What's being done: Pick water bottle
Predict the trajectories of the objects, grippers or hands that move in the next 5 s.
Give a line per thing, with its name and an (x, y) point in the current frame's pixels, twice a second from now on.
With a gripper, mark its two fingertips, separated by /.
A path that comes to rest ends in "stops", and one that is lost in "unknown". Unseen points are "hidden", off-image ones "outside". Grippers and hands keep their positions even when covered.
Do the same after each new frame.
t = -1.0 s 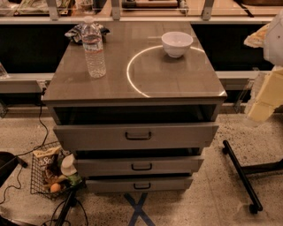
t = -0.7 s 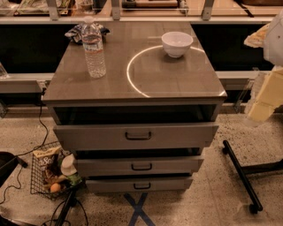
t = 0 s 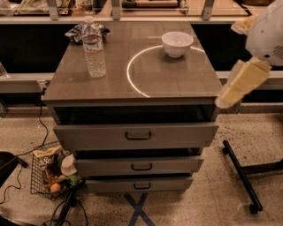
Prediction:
robot gripper: (220, 104)/(233, 27) (186, 71)/(214, 7) (161, 49)/(199, 0) (145, 40)/(187, 1) (137, 45)/(175, 5) (115, 56)/(147, 25) (98, 60)/(128, 32) (91, 60)/(120, 33) (84, 60)/(112, 35) (80, 55)/(101, 37) (80, 51)/(92, 40)

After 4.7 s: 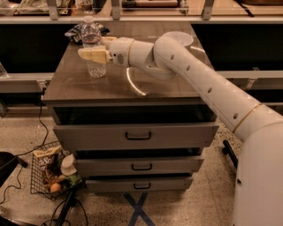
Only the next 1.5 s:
robot gripper: (80, 52)/(96, 39) (80, 50)/(90, 41) (78, 51)/(85, 42) (78, 50)/(85, 41)

